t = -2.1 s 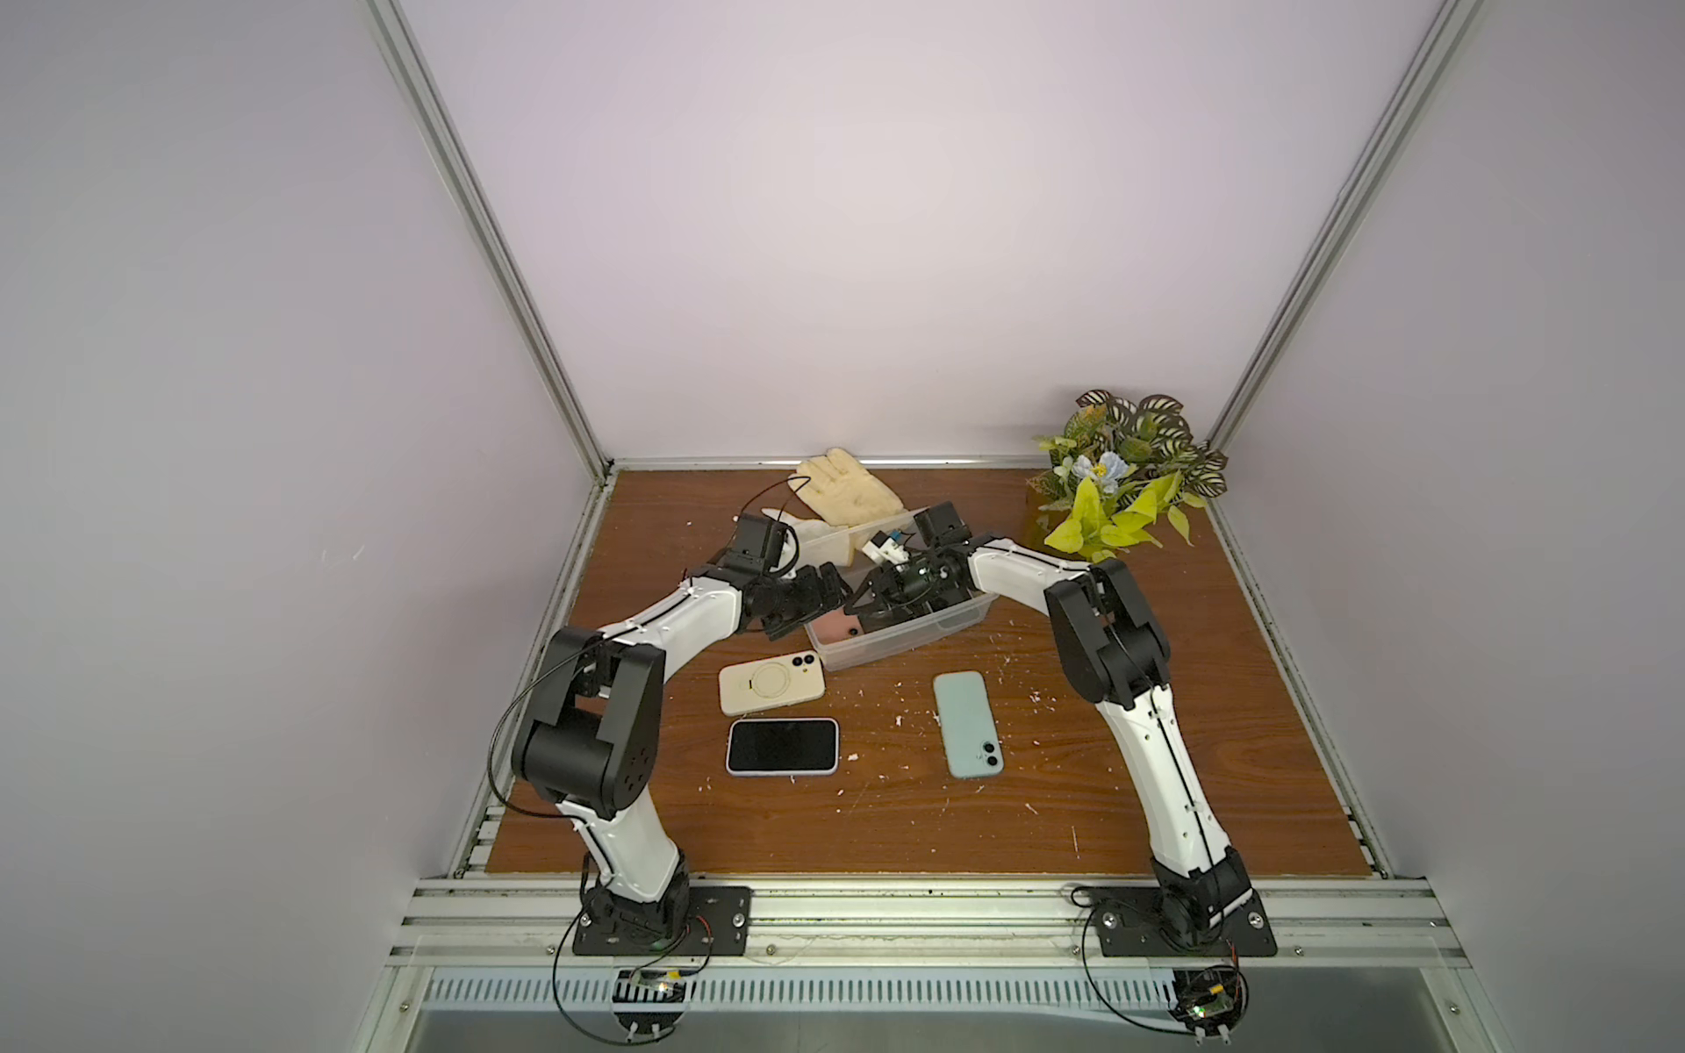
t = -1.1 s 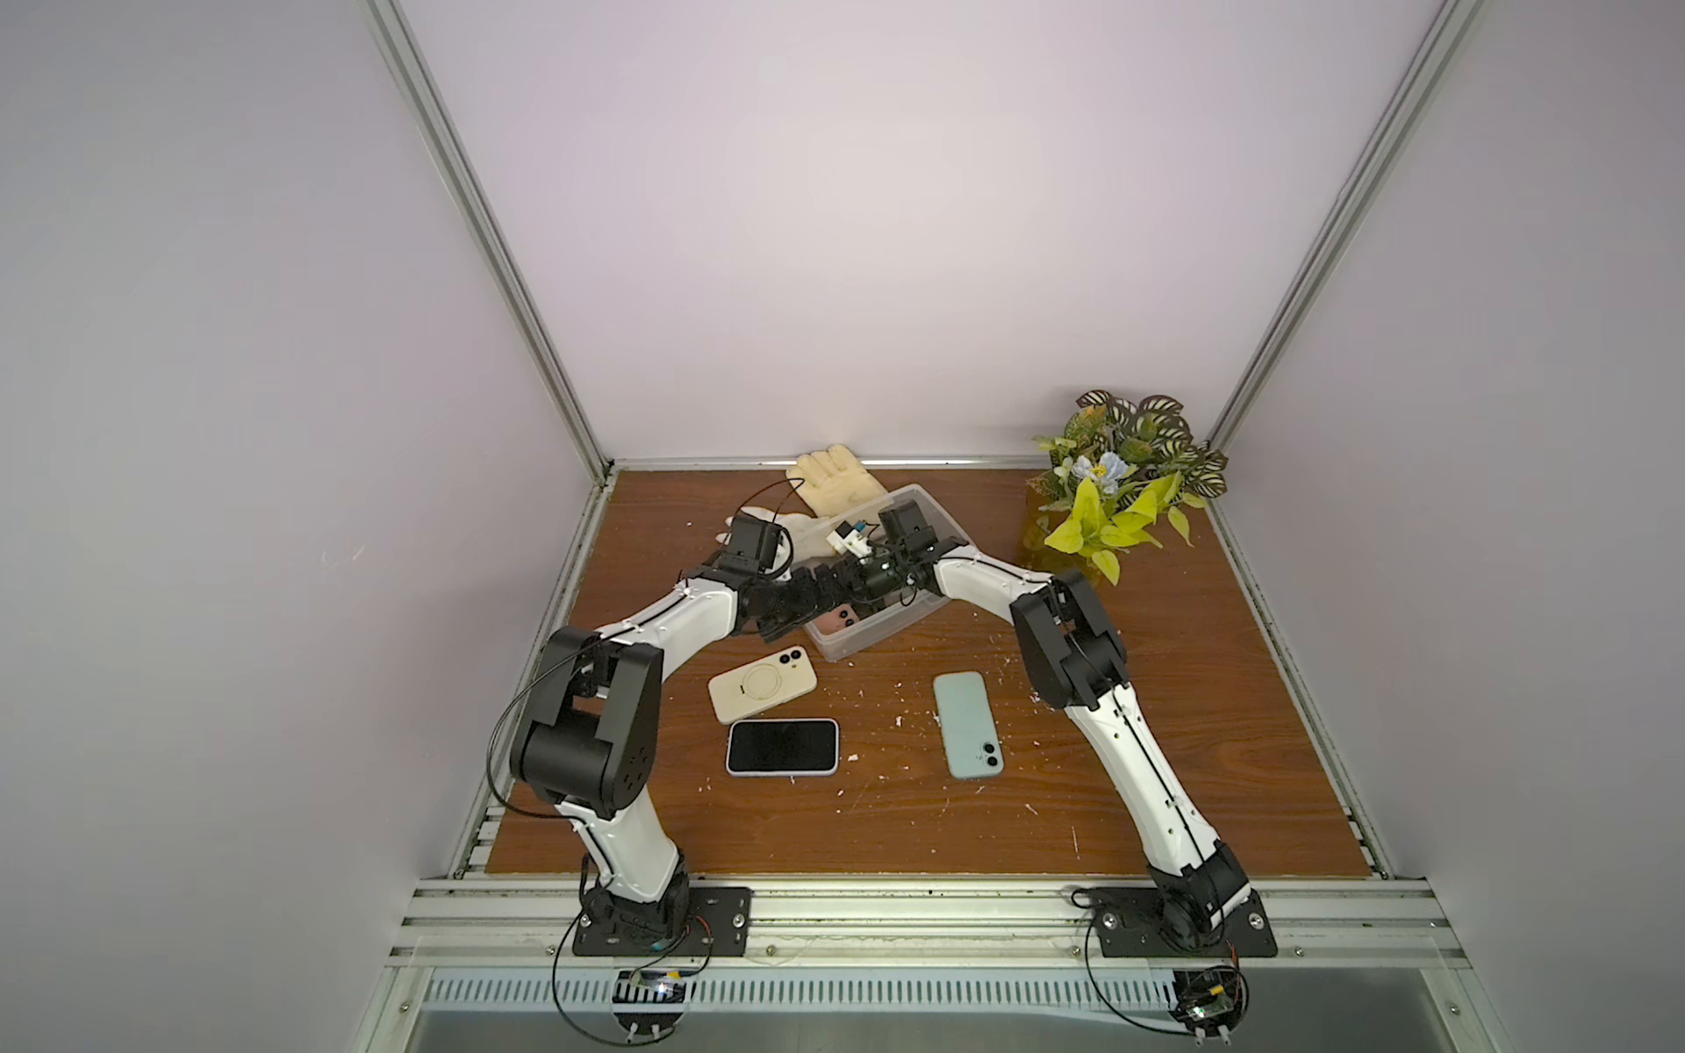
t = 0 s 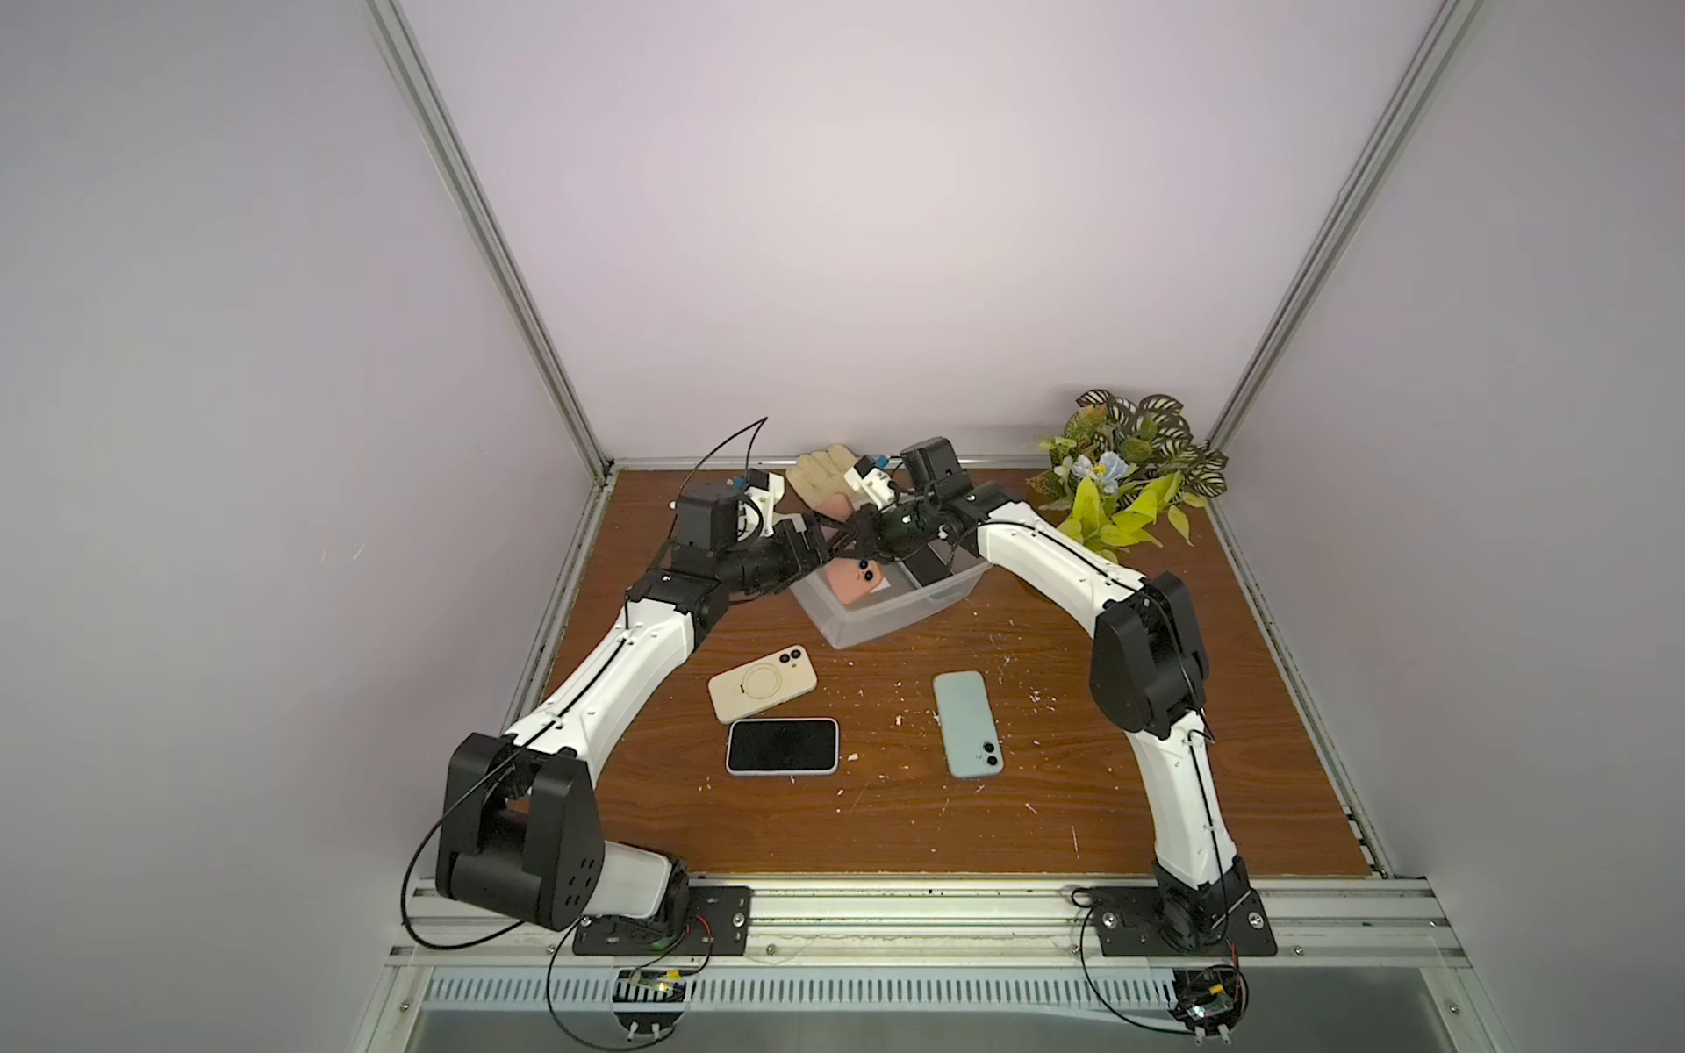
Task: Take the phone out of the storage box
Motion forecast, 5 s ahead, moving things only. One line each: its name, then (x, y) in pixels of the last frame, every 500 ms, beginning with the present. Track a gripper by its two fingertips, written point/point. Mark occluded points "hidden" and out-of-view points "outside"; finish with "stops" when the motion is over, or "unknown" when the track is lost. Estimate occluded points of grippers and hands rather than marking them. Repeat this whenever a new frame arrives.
pink phone: (845, 553) (877, 586) (917, 662) (916, 753) (884, 758) stops
robot's left gripper: (817, 555)/(853, 532) (786, 582)/(828, 557) (752, 589)/(799, 564) (761, 610)/(807, 582) (768, 616)/(814, 588) (809, 585)/(852, 557) (851, 573)/(889, 546) (834, 595)/(875, 573) (829, 575)/(870, 556) (832, 587)/(862, 574) (838, 588)/(847, 584)
robot's right gripper: (822, 551)/(831, 554) (846, 575)/(857, 577) (904, 705)/(915, 704) (884, 748)/(895, 750) (859, 730)/(896, 734) (900, 676)/(946, 675) (904, 546)/(948, 551) (884, 543)/(922, 545) (901, 593)/(943, 594) (911, 572)/(955, 562) (906, 580)/(945, 574)

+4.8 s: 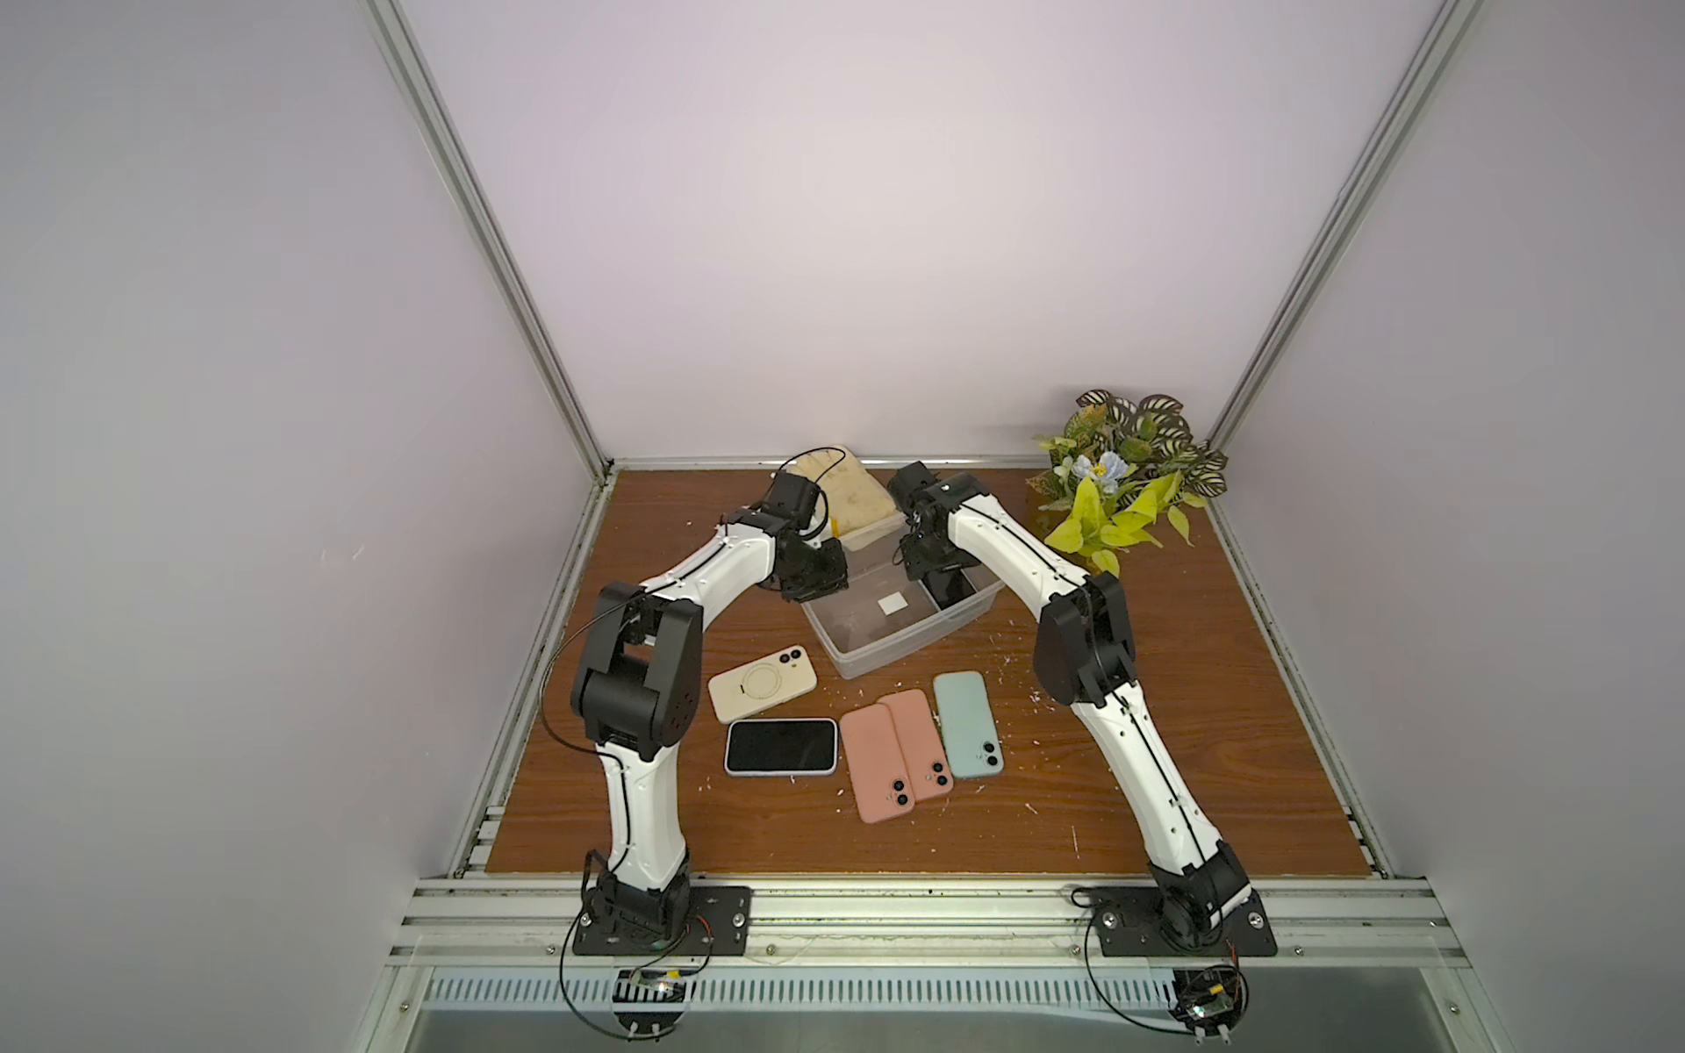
black-screen phone: (943, 577) (943, 577) (938, 577) (937, 577) (938, 581) (939, 587) (943, 591) (952, 594) (948, 593) (948, 597) (908, 566)
robot's left gripper: (838, 588)/(848, 584) (841, 593)/(848, 590) (843, 593)/(860, 585) (862, 598)/(883, 587) (844, 598)/(866, 589) (883, 611)/(906, 599) (922, 613)/(946, 603) (939, 617)/(953, 601) (964, 614)/(975, 599) (953, 623)/(958, 620) (917, 588)/(922, 585)
robot's right gripper: (925, 576)/(966, 566) (869, 591)/(905, 590) (863, 587)/(902, 590) (927, 497)/(980, 494) (955, 569)/(982, 565) (964, 595)/(969, 595) (963, 598)/(968, 598) (976, 603)/(981, 602) (970, 606)/(975, 606) (966, 606)/(972, 606) (931, 590)/(973, 588)

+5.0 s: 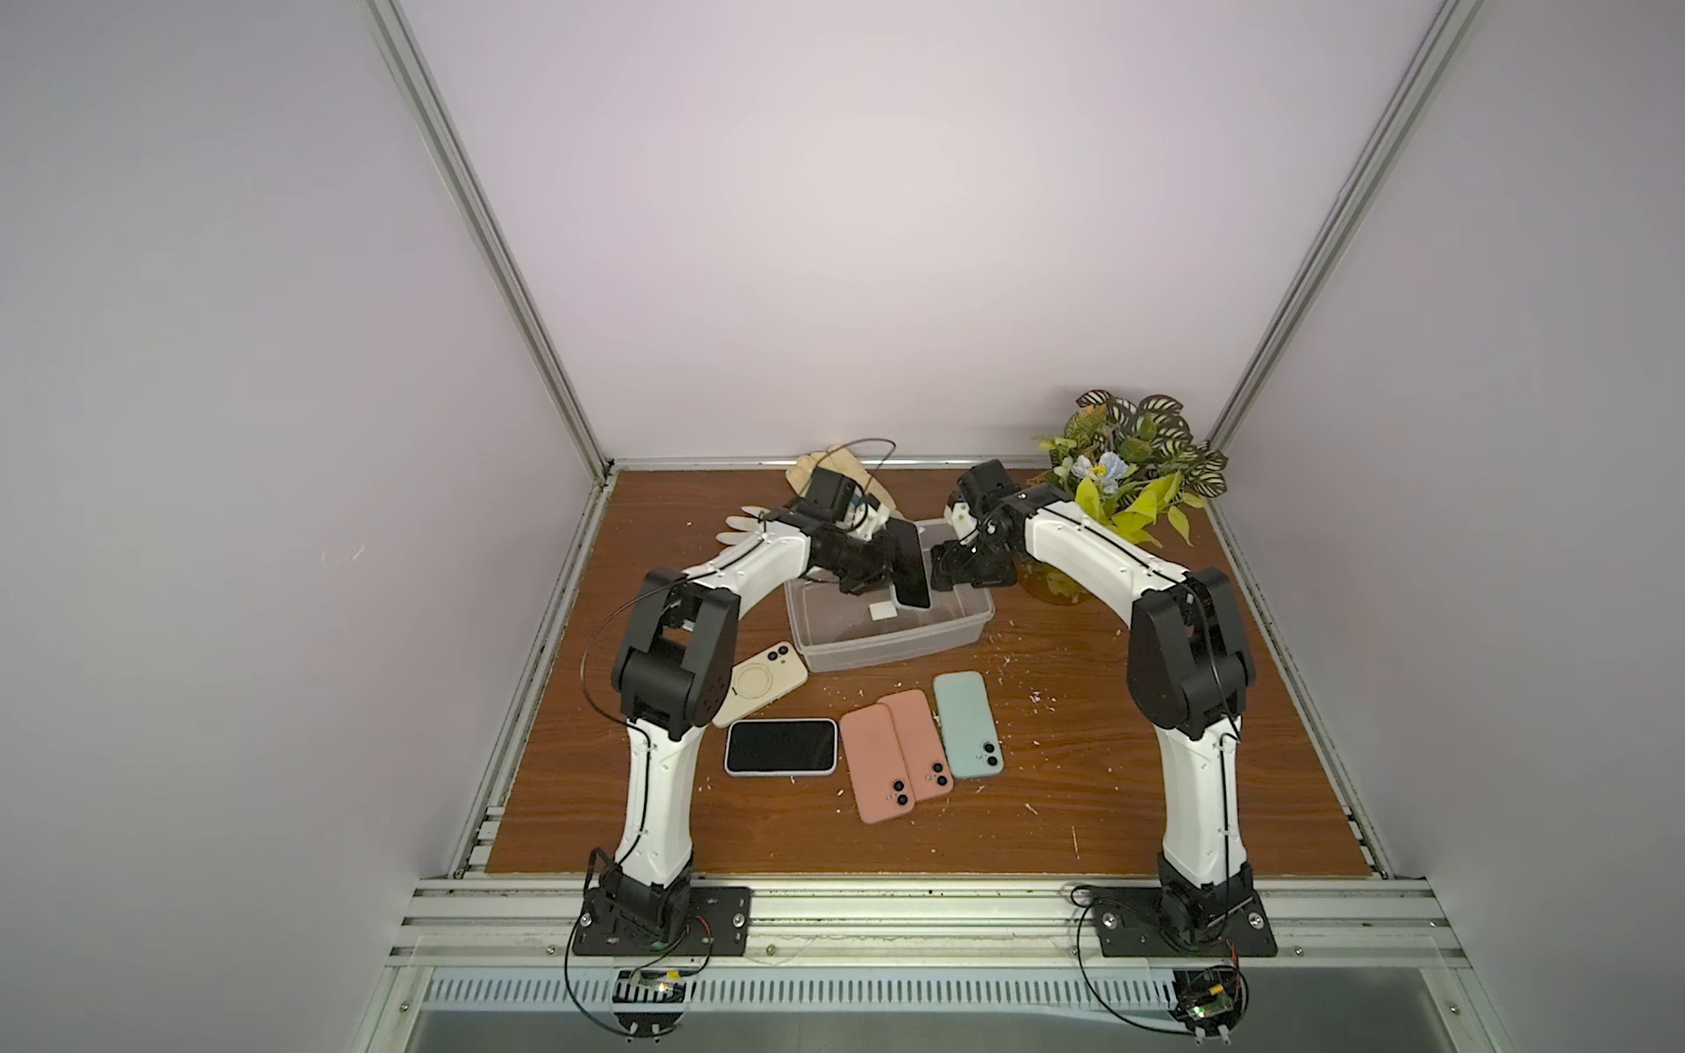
black-screen phone: (906, 563) (931, 568) (1035, 690) (1054, 722) stops
robot's left gripper: (913, 579)/(918, 577) (922, 563)/(927, 562) (1038, 710)/(1044, 710) (1049, 738)/(1065, 739) (1018, 712)/(1079, 724) (992, 626)/(1062, 648) (688, 592)/(771, 583) (590, 655)/(668, 629) (623, 647)/(693, 633) (656, 617)/(722, 612) (655, 609)/(721, 604)
robot's right gripper: (930, 584)/(972, 581) (964, 498)/(1019, 499) (1052, 531)/(1116, 539) (1055, 556)/(1119, 564) (1070, 559)/(1135, 570) (1107, 540)/(1177, 556) (1163, 585)/(1239, 614) (1142, 650)/(1210, 676) (1124, 615)/(1191, 630) (1106, 615)/(1172, 623) (1105, 614)/(1171, 621)

